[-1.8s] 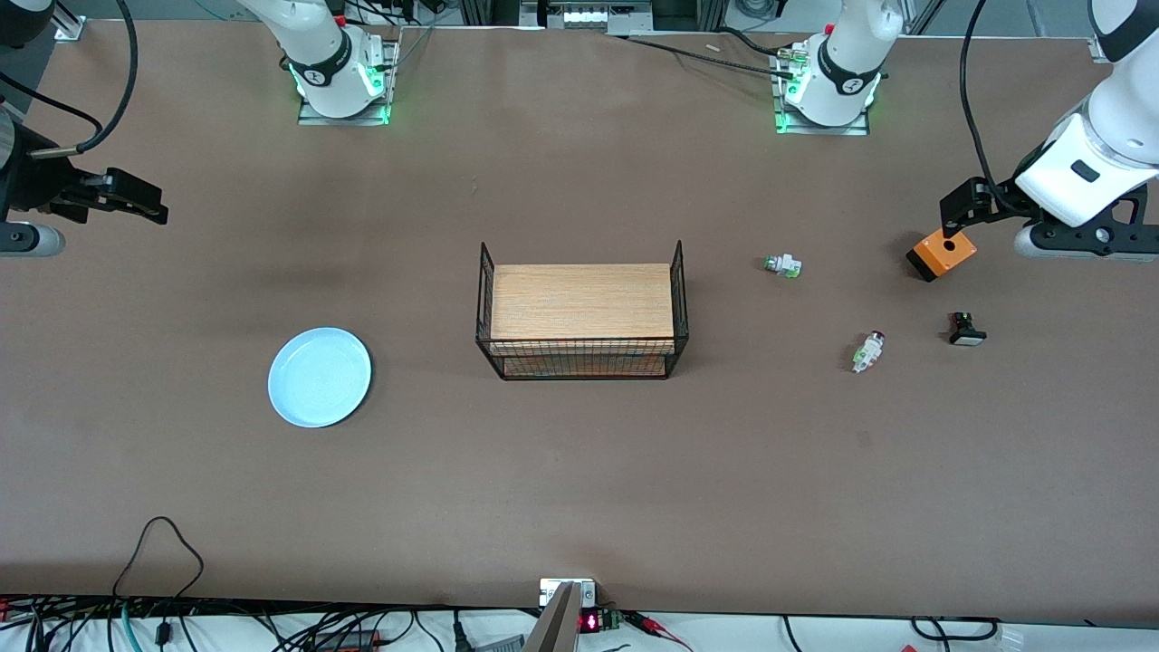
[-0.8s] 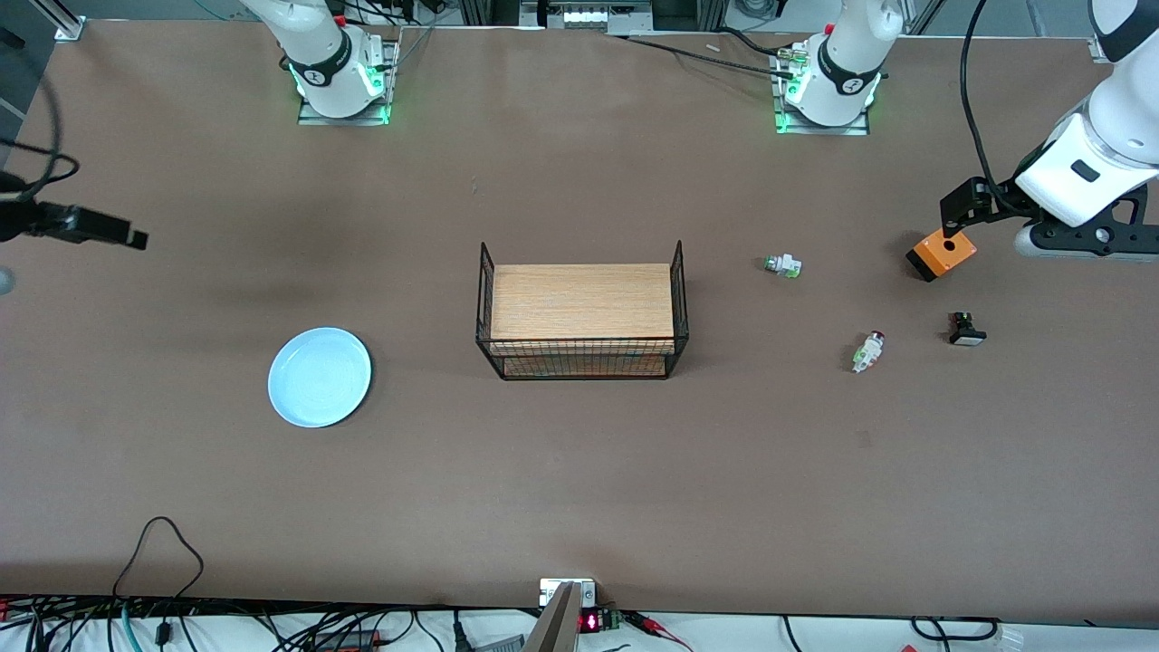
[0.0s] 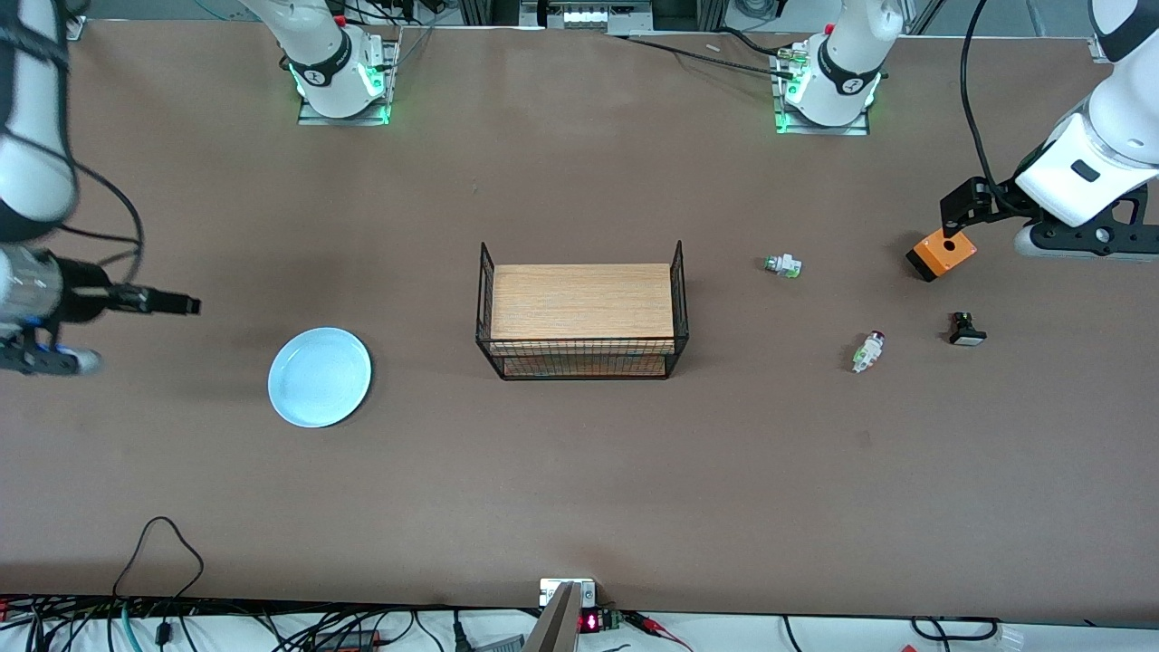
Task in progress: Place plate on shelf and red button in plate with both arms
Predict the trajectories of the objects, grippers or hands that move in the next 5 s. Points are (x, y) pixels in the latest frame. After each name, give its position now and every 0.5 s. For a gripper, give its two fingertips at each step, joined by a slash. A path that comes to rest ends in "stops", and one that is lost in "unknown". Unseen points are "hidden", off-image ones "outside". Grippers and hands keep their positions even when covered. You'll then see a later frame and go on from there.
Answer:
light blue plate: (321, 377) (321, 377) (321, 377) (321, 377) (321, 377) (318, 381) (314, 388) (307, 389) (295, 367) (270, 330) (292, 287)
robot's right gripper: (142, 301)/(196, 308) (180, 344)/(229, 352) (208, 372)/(254, 380) (233, 388)/(278, 395) (244, 390)/(283, 396) (260, 390)/(281, 392) (265, 390)/(268, 390) (260, 384)/(261, 384) (242, 361)/(244, 361) (213, 320)/(214, 321) (208, 258)/(210, 259)

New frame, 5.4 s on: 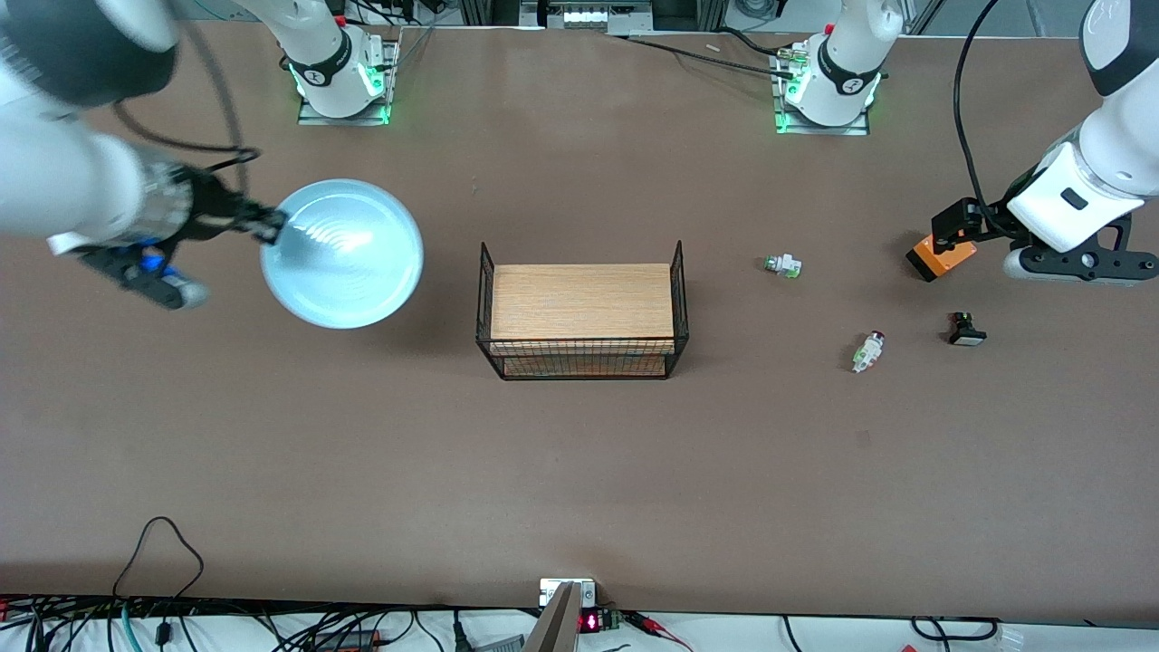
light blue plate: (342, 254) (465, 241) (511, 255) (556, 269) (584, 280) (593, 287) (598, 291) stops
robot's right gripper: (280, 218)/(282, 219) (410, 199)/(412, 200) (496, 224)/(498, 225) (526, 228)/(527, 229) (542, 241)/(543, 242) (549, 252)/(551, 253) (554, 255)/(555, 256) (555, 256)/(556, 257) (554, 260)/(556, 262) (551, 265)/(558, 270) (545, 264)/(563, 279)

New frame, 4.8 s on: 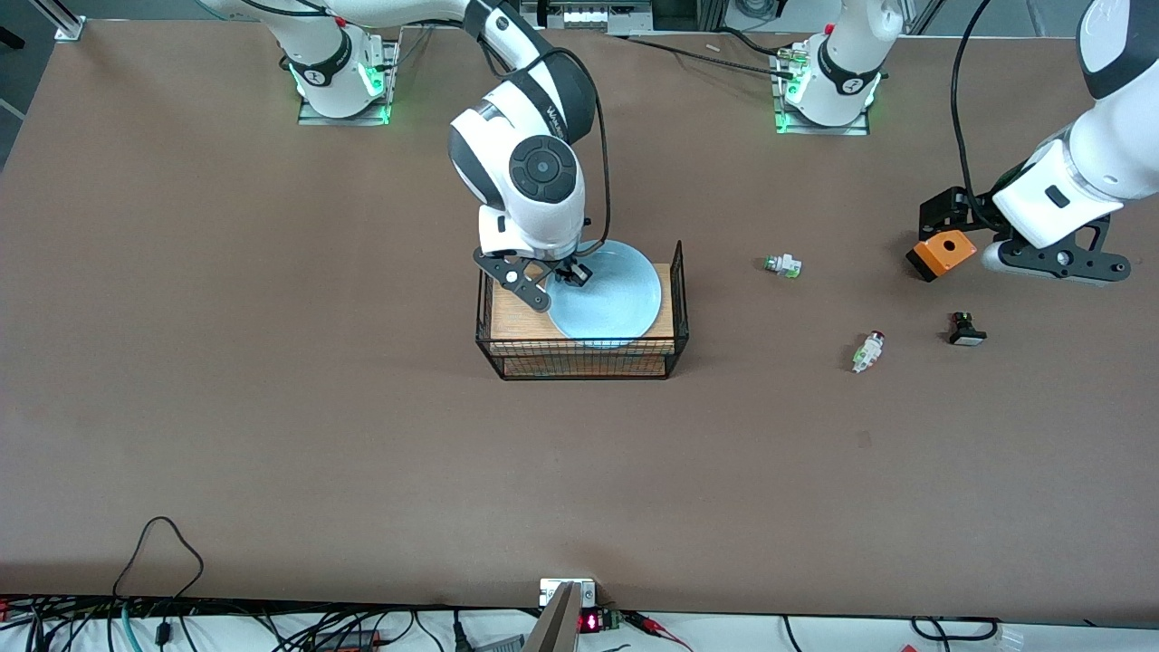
robot's left gripper: (923, 234)/(992, 244) (923, 234)/(992, 244) (923, 234)/(991, 244) (922, 235)/(990, 246) (894, 249)/(960, 262) (851, 274)/(912, 283) (864, 312)/(922, 323) (861, 337)/(908, 363) (850, 339)/(890, 364) (860, 348)/(875, 357) (855, 328)/(871, 338)
robot's right gripper: (546, 266)/(559, 276) (555, 259)/(577, 278) (550, 236)/(593, 268) (545, 228)/(592, 262) (445, 226)/(504, 253) (259, 259)/(333, 264) (90, 263)/(169, 266) (74, 251)/(154, 253) (74, 239)/(157, 240) (80, 227)/(160, 224) (87, 192)/(160, 190)

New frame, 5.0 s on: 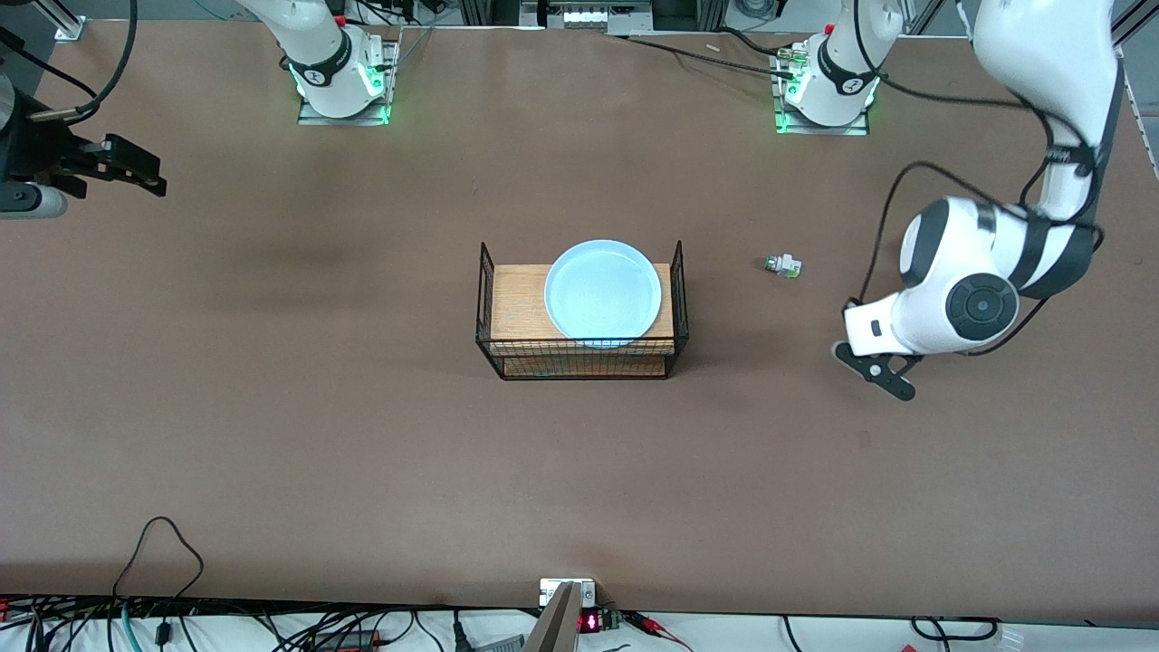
red button with white body: hidden (773, 275) (671, 254) hidden hidden hidden hidden (610, 284) stops
robot's left gripper: (855, 328)/(871, 338) (771, 271)/(790, 281) (662, 244)/(682, 249) (625, 247)/(646, 250) (616, 248)/(637, 251) (596, 278)/(615, 280) (584, 281)/(630, 284) (658, 282)/(718, 283) (779, 281)/(847, 297) (895, 253)/(965, 261) (949, 228)/(1022, 231)
robot's right gripper: (87, 192)/(160, 190) (103, 190)/(174, 188) (81, 198)/(155, 197) (78, 209)/(153, 208) stops

